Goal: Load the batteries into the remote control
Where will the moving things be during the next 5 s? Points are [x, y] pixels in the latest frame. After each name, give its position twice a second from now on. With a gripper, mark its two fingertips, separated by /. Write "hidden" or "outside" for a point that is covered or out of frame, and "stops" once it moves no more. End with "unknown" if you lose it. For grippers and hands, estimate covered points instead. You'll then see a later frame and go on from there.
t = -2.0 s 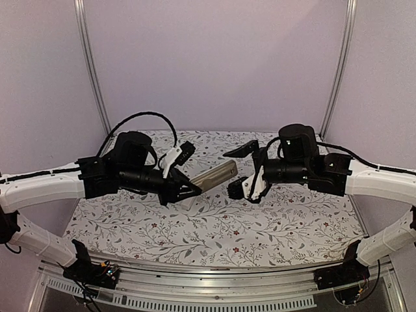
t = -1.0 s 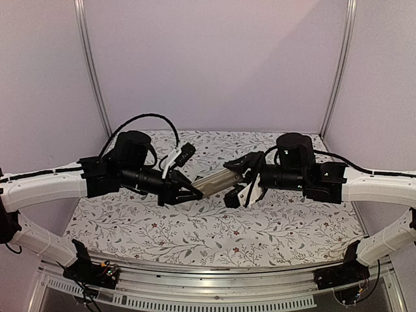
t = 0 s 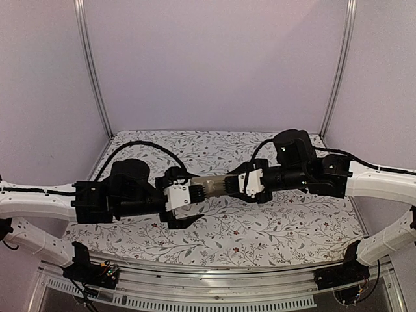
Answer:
grey-beige remote control: [216, 186] [217, 187] [217, 187] [216, 184] [214, 169] [216, 146] [220, 148] [223, 150] [223, 156] [229, 161] [228, 161]
grey-beige battery cover: [225, 185] [225, 186] [225, 186] [224, 182] [223, 166] [224, 141] [227, 144] [230, 146] [228, 151] [228, 158] [226, 159]
robot's left gripper: [197, 178]/[203, 215] [205, 174]/[210, 199] [207, 176]/[212, 202] [209, 180]/[212, 199] [200, 161]/[207, 181] [205, 142]/[211, 163] [207, 144]/[213, 166] [211, 147]/[216, 169] [202, 136]/[215, 173] [208, 126]/[221, 139] [211, 145]/[217, 150]
robot's right gripper: [230, 194]/[228, 175] [230, 196]/[227, 178] [230, 195]/[228, 177] [230, 196]/[228, 177] [243, 178]/[248, 134] [240, 157]/[239, 112] [229, 165]/[223, 129] [223, 161]/[218, 137] [220, 166]/[218, 142] [222, 171]/[224, 150] [220, 168]/[222, 149]

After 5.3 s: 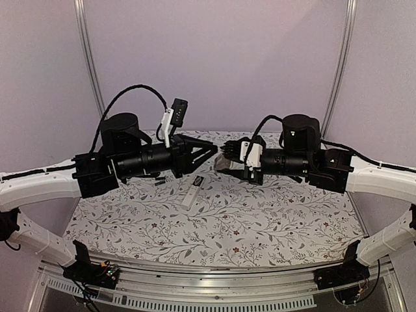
grey-beige remote control: [228, 161] [228, 161] [230, 161] [236, 181] [242, 190] [239, 186] [226, 178] [221, 174] [216, 190] [214, 224] [216, 243]
grey-beige battery cover: [225, 159] [225, 159] [224, 159] hidden hidden [203, 221] [203, 221] [203, 221] [203, 221] hidden hidden
robot's left gripper: [212, 146]/[217, 149] [221, 153]/[225, 156] [217, 150]/[219, 152] [212, 167]/[216, 168] [209, 198]/[213, 199] [204, 181]/[212, 189] [205, 167]/[212, 199] [217, 176]/[221, 195] [209, 183]/[214, 200] [194, 239]/[196, 251] [205, 235]/[206, 253]
robot's right gripper: [219, 169]/[222, 149] [220, 168]/[222, 149] [222, 168]/[225, 150] [230, 191]/[233, 174] [234, 206]/[237, 192] [234, 191]/[237, 177] [225, 181]/[223, 160] [219, 185]/[216, 165] [222, 189]/[221, 150] [241, 169]/[250, 137] [240, 174]/[249, 142]

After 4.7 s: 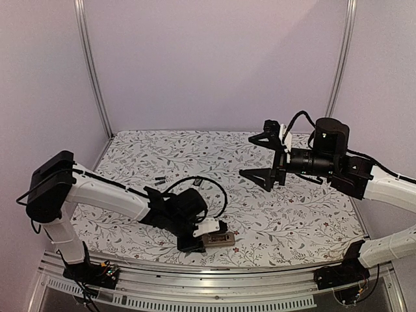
small dark battery: [160, 178] [160, 178] [160, 178] [160, 178] [160, 178] [160, 178] [160, 177] [160, 176] [167, 167] [195, 170] [212, 196]
robot's left gripper: [202, 239]/[203, 252] [205, 234]/[205, 254] [175, 156]/[185, 165] [151, 156]/[161, 164] [153, 165]/[155, 173] [155, 171]/[157, 179] [159, 174]/[161, 180] [162, 176]/[162, 176] [165, 162]/[165, 163] [196, 166]/[196, 167] [212, 192]/[212, 193]
robot's right gripper: [240, 172]/[249, 140] [240, 174]/[249, 142] [239, 172]/[249, 143] [237, 172]/[248, 144] [238, 177]/[248, 149] [239, 176]/[249, 147] [241, 176]/[251, 147] [242, 175]/[252, 146] [247, 163]/[262, 140] [251, 157]/[268, 141] [254, 155]/[269, 143]

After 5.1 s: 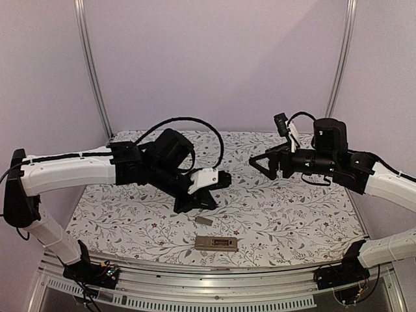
small dark battery: [215, 206] [219, 242] [219, 243] [219, 243] [221, 239] [235, 167] [236, 152] stops
robot's left gripper: [215, 207]/[215, 208] [220, 245]/[220, 246] [222, 243]/[222, 244] [222, 243]/[222, 244] [225, 238]/[225, 239] [233, 166]/[233, 167] [235, 145]/[235, 147] [236, 148]/[237, 150] [237, 150]/[237, 151] [225, 142]/[234, 161] [230, 140]/[241, 148]
robot's right gripper: [250, 161]/[266, 153] [248, 213]/[260, 216] [246, 217]/[258, 222] [245, 216]/[257, 220] [246, 216]/[258, 219] [259, 171]/[264, 159] [237, 166]/[239, 151] [232, 161]/[233, 152] [231, 160]/[232, 158] [235, 153]/[236, 150] [233, 158]/[234, 156]

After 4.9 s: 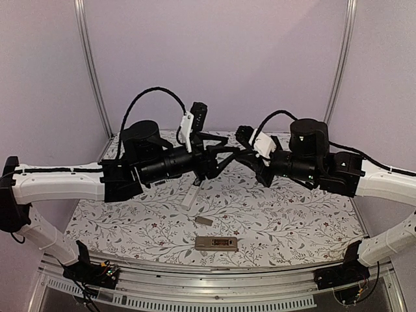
small dark battery: [237, 150] [234, 150] [231, 150] [218, 148] [224, 144] [223, 143] [222, 142] [217, 150] [225, 208] [228, 235] [229, 240]
robot's left gripper: [227, 140]/[239, 150] [230, 146]/[238, 151] [230, 149]/[232, 150] [214, 139]/[214, 140] [218, 133]/[219, 135] [218, 132]/[218, 134] [217, 131]/[217, 133] [194, 129]/[206, 157] [202, 211]/[206, 236] [194, 234]/[193, 256] [196, 238]/[195, 257]
robot's right gripper: [236, 157]/[237, 155] [231, 160]/[232, 158] [231, 160]/[232, 157] [233, 165]/[240, 140] [224, 156]/[226, 142] [224, 147]/[224, 143] [223, 145]/[224, 143] [224, 149]/[225, 147] [233, 215]/[233, 214] [234, 236]/[235, 235] [234, 237]/[235, 237]

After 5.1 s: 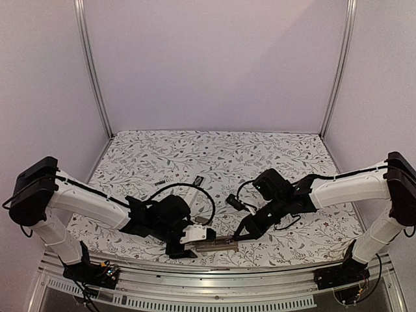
robot's left gripper: [196, 238]/[196, 257] [197, 238]/[197, 257] [200, 233]/[200, 253] [210, 239]/[210, 254] [215, 241]/[215, 253] [215, 241]/[215, 252] [216, 240]/[216, 252] [208, 229]/[206, 252] [211, 236]/[208, 252] [211, 239]/[211, 252] [211, 239]/[212, 252]
robot's right gripper: [235, 238]/[236, 237] [229, 237]/[230, 237] [229, 238]/[229, 238] [227, 239]/[228, 239] [226, 240]/[226, 239] [230, 240]/[230, 239] [228, 241]/[229, 240] [229, 232]/[230, 231] [234, 236]/[235, 236] [234, 240]/[235, 239] [234, 241]/[235, 240]

